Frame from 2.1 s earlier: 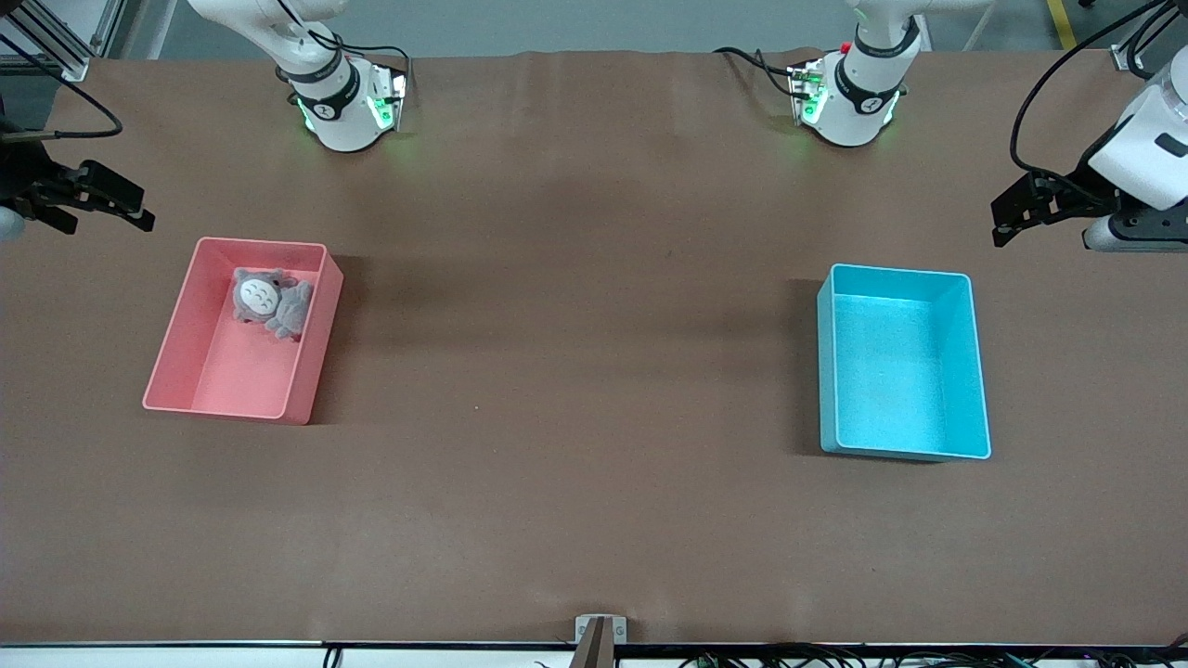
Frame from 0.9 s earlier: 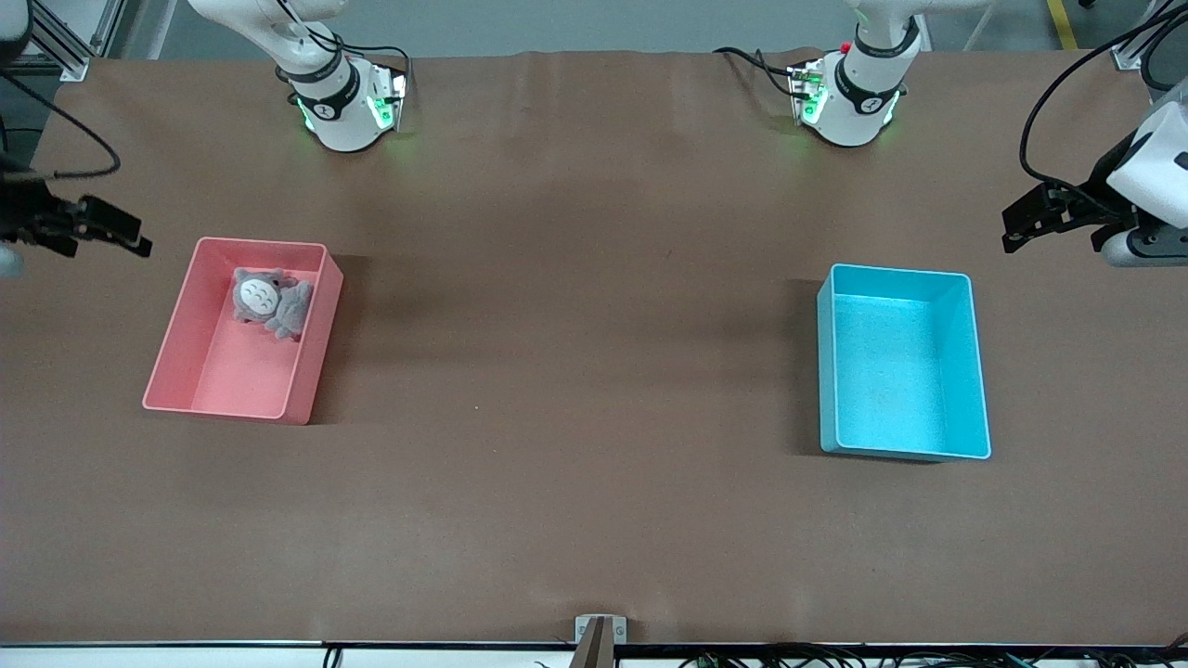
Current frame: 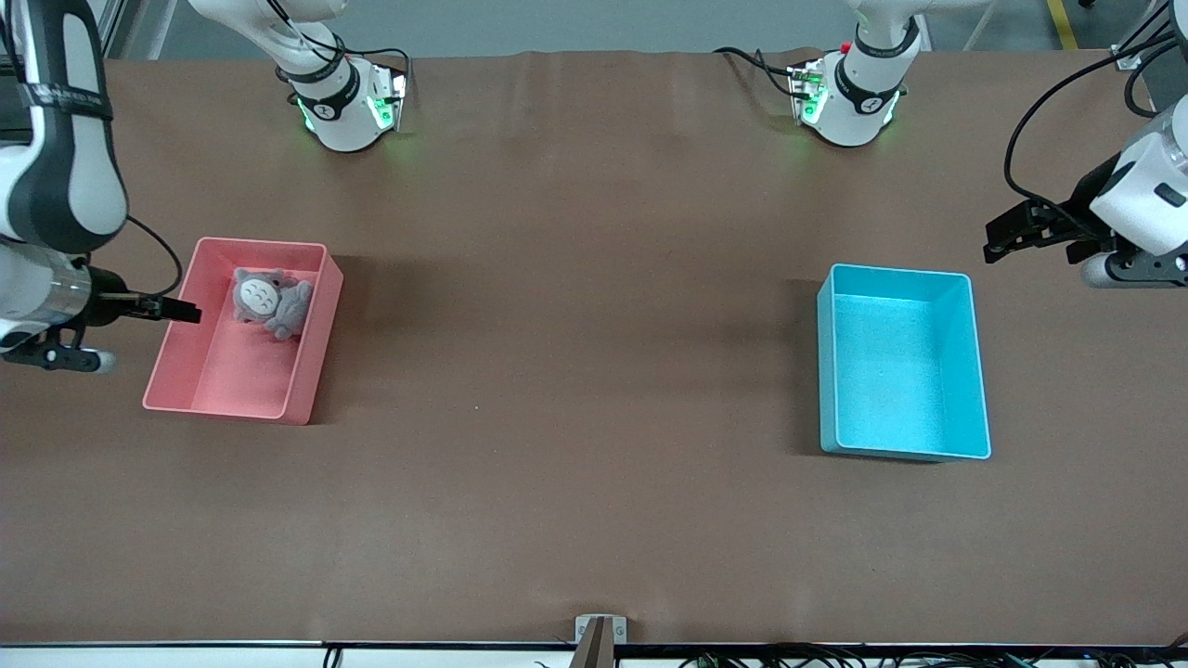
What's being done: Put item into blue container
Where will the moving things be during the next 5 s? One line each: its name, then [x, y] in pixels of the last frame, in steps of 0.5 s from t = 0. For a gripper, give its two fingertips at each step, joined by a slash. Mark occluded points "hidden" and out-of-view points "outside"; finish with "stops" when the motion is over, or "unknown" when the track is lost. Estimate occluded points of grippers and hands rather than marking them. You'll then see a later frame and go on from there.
grey plush toy with white face: [258, 295] [258, 295] [258, 295] [258, 295] [257, 295] [253, 294] [231, 293] [243, 301] [345, 320] [447, 339] [518, 346]
robot's left gripper: [990, 257]/[1066, 257] [974, 266]/[1047, 267] [963, 267]/[1036, 269] [959, 267]/[1032, 269] [958, 272]/[1030, 274] stops
robot's right gripper: [141, 309]/[196, 316] [205, 299]/[252, 305] [226, 290]/[270, 297] [234, 290]/[277, 297] [239, 289]/[278, 296] [252, 292]/[270, 295] [230, 292]/[245, 294] [212, 296]/[227, 301] [287, 317]/[301, 324] [440, 340]/[451, 350] [529, 340]/[538, 350]

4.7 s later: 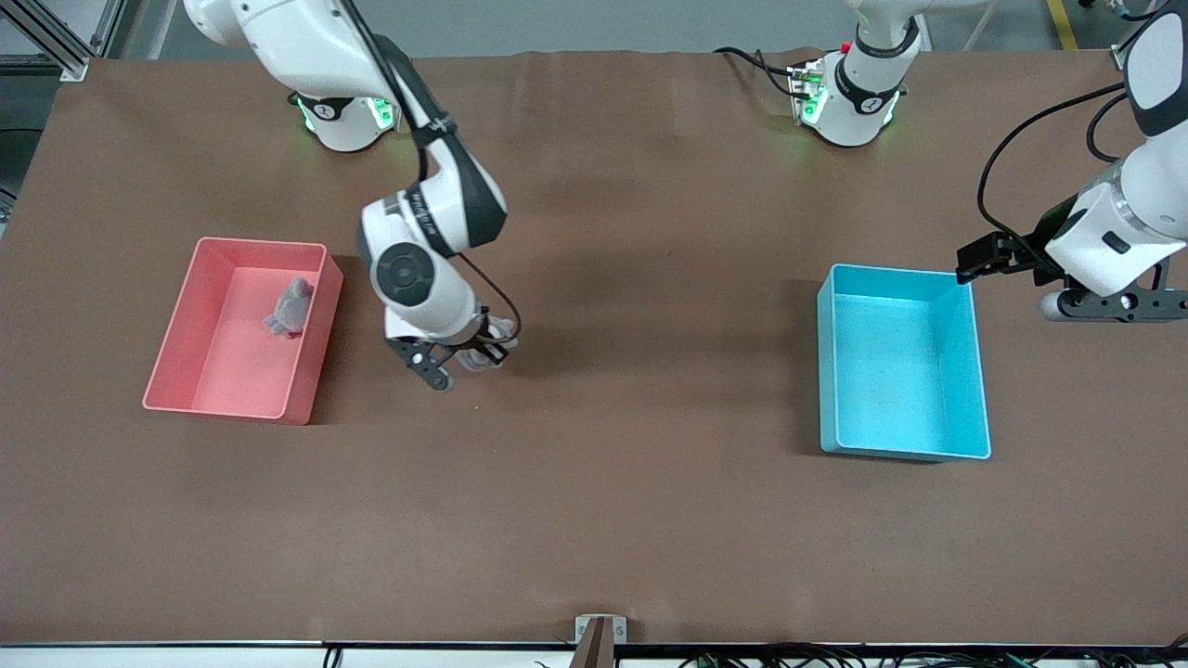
grey plush toy with white face: [481, 345] [536, 346] [571, 348] [574, 350] [575, 351] [575, 351] [575, 351] [577, 351] [612, 368] [757, 374] [854, 373]
robot's left gripper: [961, 278]/[1032, 279] [943, 284]/[1013, 286] [811, 308]/[875, 303] [734, 337]/[790, 318] [674, 355]/[719, 326] [584, 365]/[615, 327] [557, 363]/[585, 328] [560, 364]/[583, 335] [595, 376]/[608, 362] [739, 379]/[755, 363] [859, 376]/[872, 367]
robot's right gripper: [481, 340]/[492, 350] [546, 341]/[554, 351] [575, 343]/[586, 357] [552, 343]/[585, 374] [434, 352]/[479, 381] [249, 332]/[296, 351] [228, 302]/[269, 322] [251, 297]/[289, 317] [258, 296]/[294, 317] [270, 294]/[306, 315] [275, 290]/[311, 312]

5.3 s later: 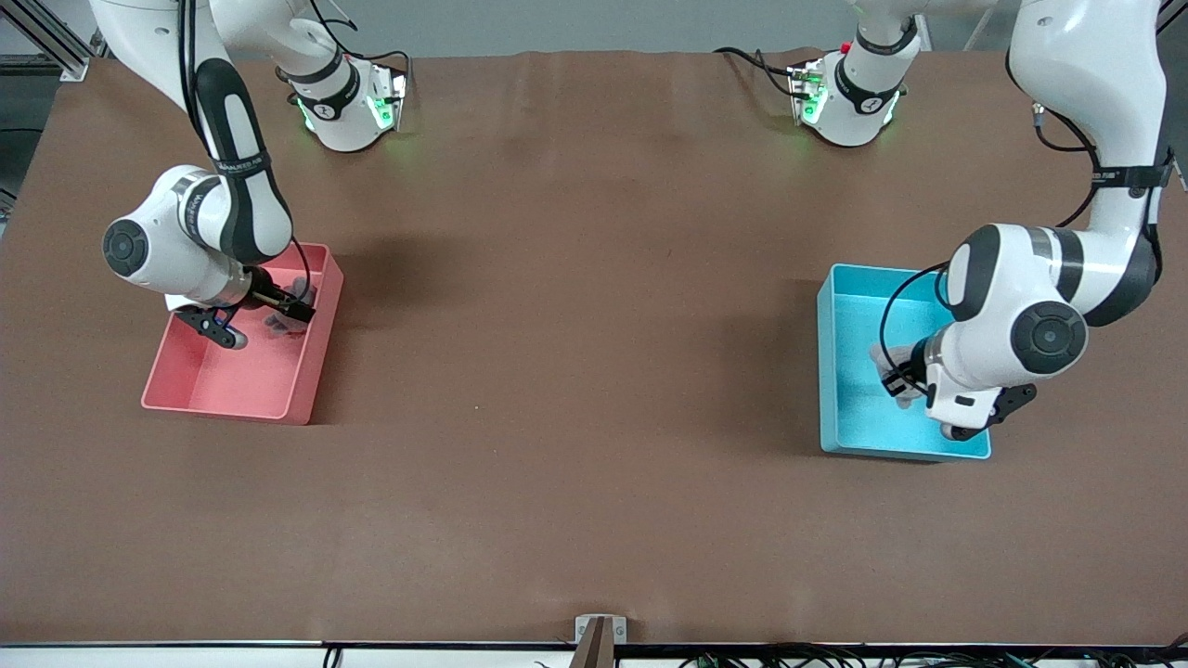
grey plush toy with white face: [906, 371] [897, 361] [889, 351] [887, 349] [887, 349] [887, 349] [887, 349] hidden hidden [887, 349] [887, 349]
plain grey plush toy: [290, 308] [290, 308] [290, 308] [290, 308] [290, 308] [290, 306] [293, 299] [293, 299] [293, 299] [278, 298] [240, 297]
robot's left gripper: [894, 375]/[907, 366] [896, 384]/[933, 359] [865, 367]/[916, 339] [845, 359]/[896, 332] [842, 359]/[894, 332] [837, 358]/[890, 332] [835, 358]/[887, 331] [818, 358]/[873, 333] [856, 346]/[919, 323] [918, 319]/[995, 300] [938, 282]/[1017, 270]
robot's right gripper: [278, 291]/[314, 312] [282, 292]/[314, 312] [280, 292]/[310, 311] [271, 292]/[300, 310] [277, 294]/[304, 313] [281, 289]/[301, 312] [296, 285]/[314, 310] [303, 289]/[314, 305] [308, 294]/[312, 301] [295, 299]/[300, 305] [223, 290]/[229, 297]

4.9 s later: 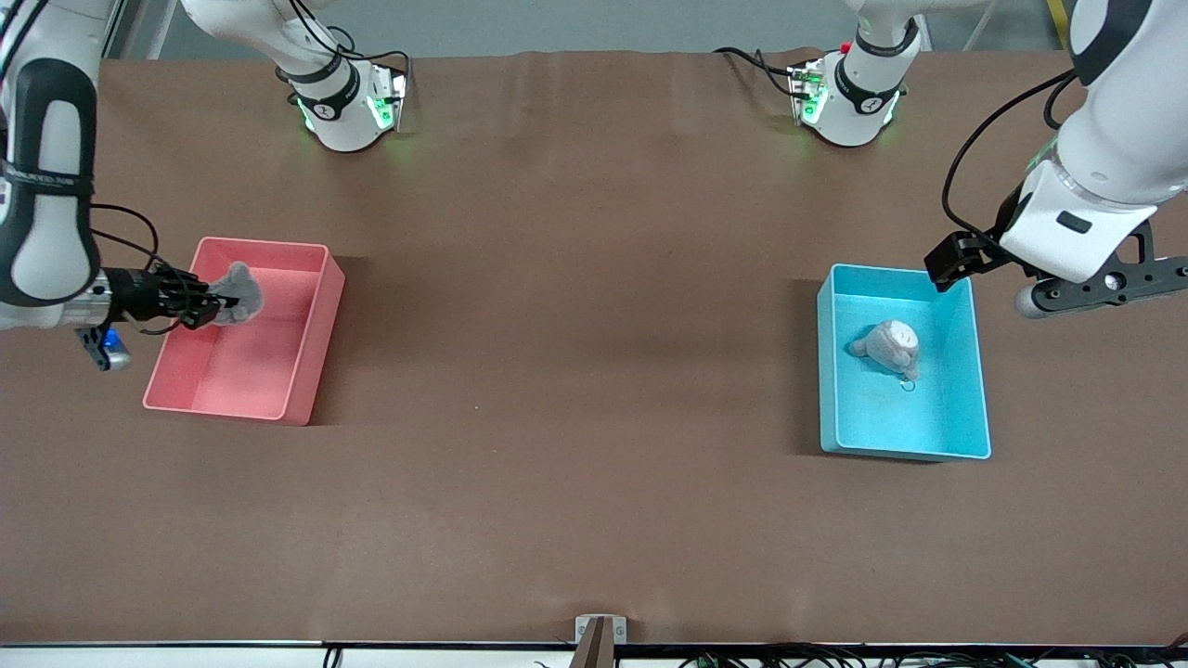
plain grey plush toy: [230, 297] [270, 299] [419, 327] [554, 335] [578, 341] [564, 347] [554, 351] [552, 352] [551, 353] [551, 353] [563, 364]
robot's left gripper: [941, 285]/[1021, 270] [910, 273]/[984, 262] [843, 269]/[912, 265] [757, 281]/[819, 282] [701, 312]/[756, 311] [644, 338]/[690, 322] [605, 352]/[641, 328] [560, 368]/[593, 341] [553, 363]/[585, 338] [542, 361]/[572, 335] [545, 359]/[559, 347]
robot's right gripper: [233, 293]/[238, 299] [269, 292]/[275, 301] [414, 322]/[418, 332] [557, 328]/[560, 337] [577, 335]/[581, 344] [555, 331]/[576, 364] [424, 351]/[472, 374] [289, 352]/[347, 360] [183, 354]/[241, 361] [172, 373]/[230, 379] [149, 361]/[214, 366]

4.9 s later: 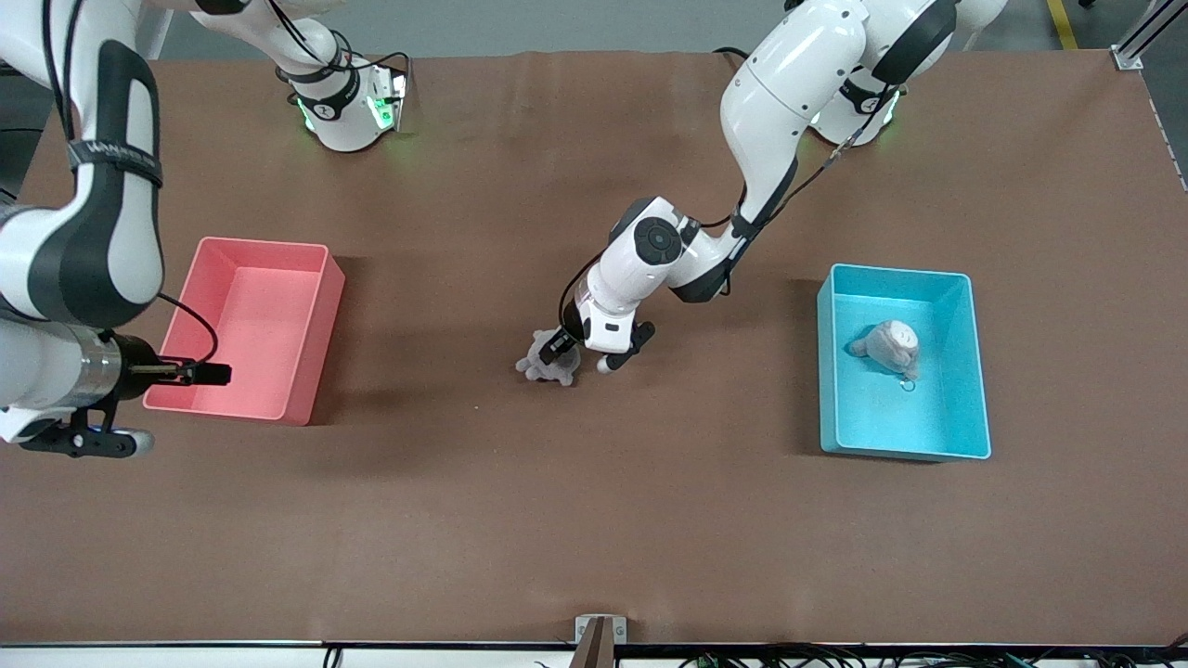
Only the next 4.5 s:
plain grey plush toy: [548, 358] [612, 383] [688, 403] [863, 390] [892, 395] [890, 411] stops
robot's left gripper: [543, 360]/[561, 344] [558, 374]/[566, 367] [691, 399]/[699, 394] [871, 387]/[881, 384] [914, 371]/[936, 367] [979, 353]/[1048, 345] [1025, 275]/[1106, 268] [983, 208]/[1066, 204] [965, 187]/[1043, 182] [974, 187]/[1053, 182]
robot's right gripper: [161, 368]/[224, 373] [139, 326]/[204, 329] [112, 280]/[179, 283] [96, 267]/[164, 270] [98, 267]/[167, 269] [61, 253]/[135, 256] [69, 248]/[143, 250] [46, 202]/[123, 205] [38, 190]/[116, 193] [31, 188]/[110, 189]

